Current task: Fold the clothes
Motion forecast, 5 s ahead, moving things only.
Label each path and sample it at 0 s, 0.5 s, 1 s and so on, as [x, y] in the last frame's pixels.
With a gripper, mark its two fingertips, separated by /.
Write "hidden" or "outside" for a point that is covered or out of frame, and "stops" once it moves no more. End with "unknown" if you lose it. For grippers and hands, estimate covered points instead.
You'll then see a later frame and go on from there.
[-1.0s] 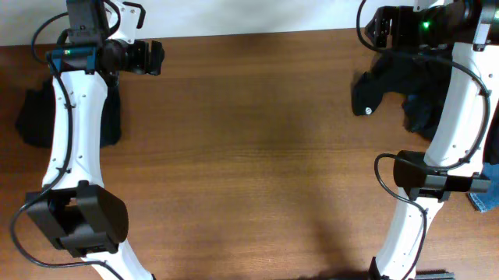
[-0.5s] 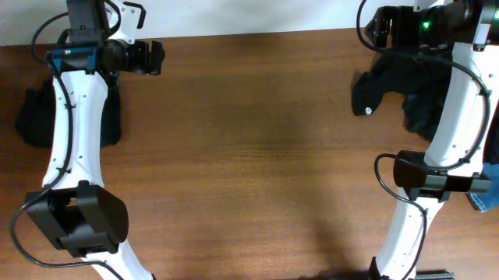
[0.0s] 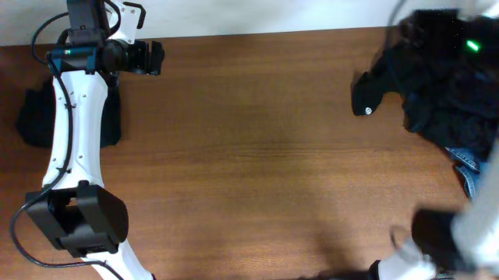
robot's left gripper: [122, 48]/[162, 56] [122, 48]/[162, 56] [122, 48]/[162, 56] [122, 48]/[162, 56] [122, 48]/[162, 56] [122, 48]/[162, 56] [122, 48]/[162, 56] [100, 35]/[152, 49] [120, 111]/[169, 124] [136, 170]/[181, 180] [134, 177]/[178, 184]
robot's right gripper: [404, 25]/[460, 22] [371, 108]/[426, 77] [329, 180]/[367, 153] [323, 186]/[359, 161] [337, 177]/[377, 160] [350, 172]/[392, 161] stops

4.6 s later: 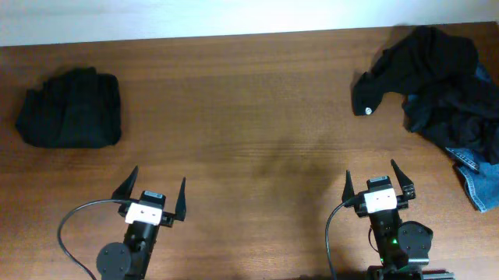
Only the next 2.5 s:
robot's left gripper: [137, 172]/[181, 181] [131, 178]/[176, 184] [127, 182]/[171, 185] stops

